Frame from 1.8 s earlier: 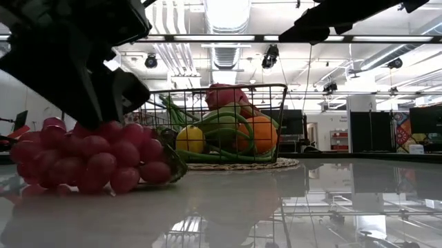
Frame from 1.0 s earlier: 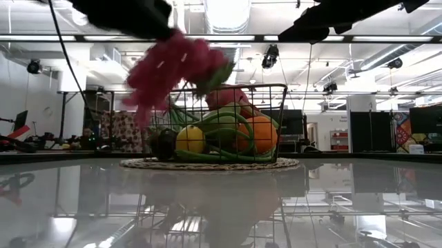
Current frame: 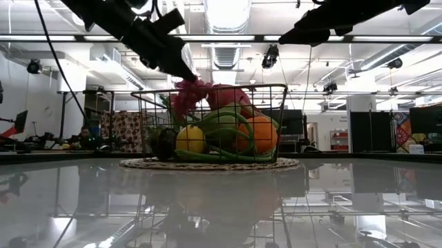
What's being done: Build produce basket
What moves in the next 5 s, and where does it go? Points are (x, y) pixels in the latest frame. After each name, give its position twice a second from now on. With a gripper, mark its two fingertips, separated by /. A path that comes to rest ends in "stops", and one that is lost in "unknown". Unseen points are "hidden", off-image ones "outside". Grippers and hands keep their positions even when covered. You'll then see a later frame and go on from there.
red grape bunch: (190, 99) (188, 105) (186, 112) stops
robot's left gripper: (193, 78)/(193, 78) (184, 86)/(187, 87) (190, 56)/(192, 55) (209, 27)/(212, 26) (214, 14)/(217, 10) (214, 13)/(217, 10) (214, 13)/(217, 10) (214, 12)/(216, 10) (214, 13)/(216, 11) (214, 12)/(216, 10) outside
robot's right gripper: (297, 30)/(282, 42) (296, 30)/(282, 43) (309, 20)/(299, 53) outside/(368, 29) outside/(435, 83) outside outside outside outside outside (374, 24)/(384, 51)

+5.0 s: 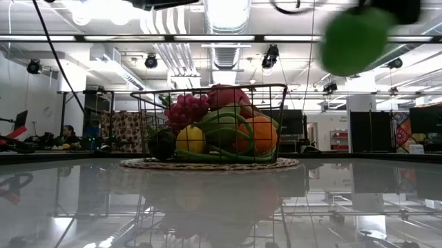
green apple: (355, 41) (319, 61) (284, 81) (256, 97) stops
robot's left gripper: outside outside outside outside outside (161, 11)/(162, 11) (132, 34)/(123, 36) (113, 26)/(113, 26) (109, 44)/(109, 44) (103, 32)/(103, 32) (105, 33)/(105, 33)
robot's right gripper: (374, 24)/(384, 51) (263, 26)/(274, 41) (257, 61)/(265, 71) (261, 89)/(266, 96) (261, 72)/(266, 80) (249, 58)/(250, 64) (249, 37)/(247, 39) (292, 45)/(290, 45) (315, 50)/(315, 50) (338, 34)/(336, 34) outside

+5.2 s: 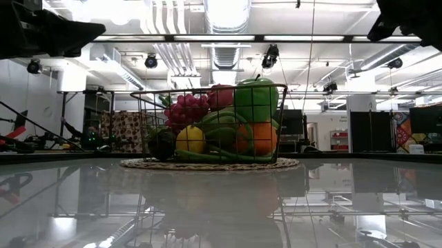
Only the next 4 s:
robot's left gripper: (106, 34)/(105, 34) (107, 41)/(107, 41) (109, 48)/(109, 48) (111, 56)/(110, 56) (112, 64)/(111, 64) (112, 70)/(112, 70) (112, 77)/(112, 77) (112, 85)/(112, 85) (111, 97)/(111, 97)
robot's right gripper: outside/(361, 1) (356, 15)/(353, 17) (364, 62)/(361, 63) stops

